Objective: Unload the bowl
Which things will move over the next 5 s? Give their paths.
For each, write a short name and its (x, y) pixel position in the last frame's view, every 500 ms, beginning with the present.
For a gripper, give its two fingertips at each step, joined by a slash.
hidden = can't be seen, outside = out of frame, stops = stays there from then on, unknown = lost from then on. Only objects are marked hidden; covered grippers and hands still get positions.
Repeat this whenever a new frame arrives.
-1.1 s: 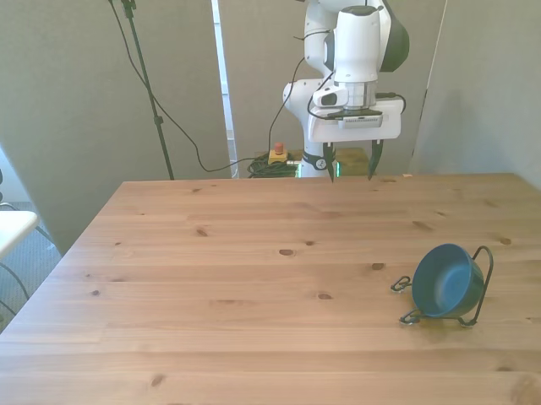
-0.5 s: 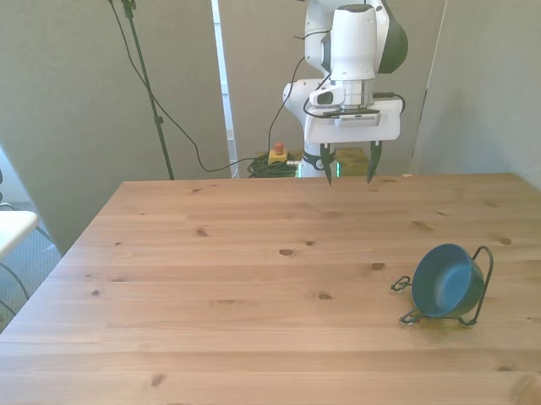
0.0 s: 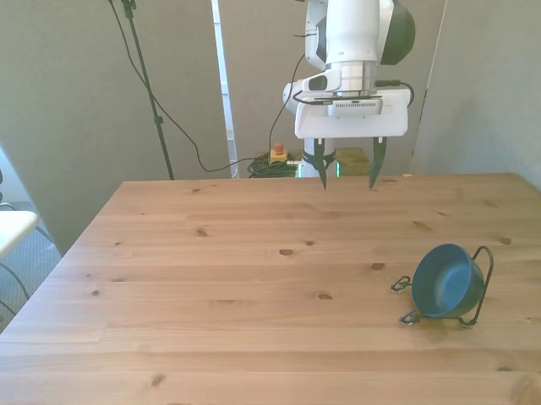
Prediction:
blue bowl: (447, 281) (447, 281) (447, 281) (447, 281) (447, 281) (447, 281) (447, 281) (447, 281) (449, 282) (447, 275) (425, 235)
gripper: (327, 185)/(368, 185) (333, 209)/(384, 208) (347, 209)/(399, 210) (391, 223)/(438, 222) (410, 246)/(443, 235) (418, 261)/(443, 243) (422, 264)/(444, 244) (426, 262)/(443, 247) (434, 262)/(442, 254) (445, 259)/(445, 259) (446, 224)/(446, 224)

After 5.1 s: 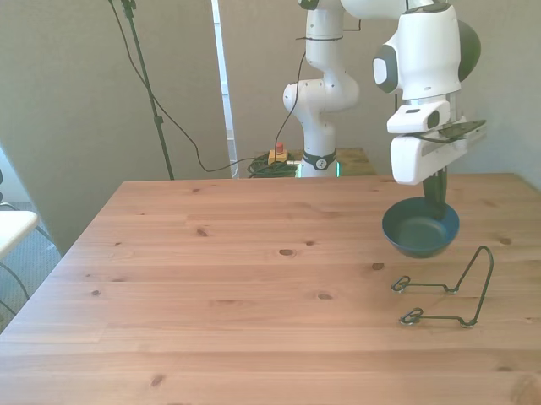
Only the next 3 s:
blue bowl: (420, 227) (370, 212) (330, 224) (327, 229) (323, 234) stops
gripper: (439, 216)/(439, 216) (388, 202)/(388, 202) (354, 218)/(354, 218) (348, 230)/(348, 230) (344, 232)/(350, 231) (337, 231)/(358, 230) (343, 211)/(378, 212)

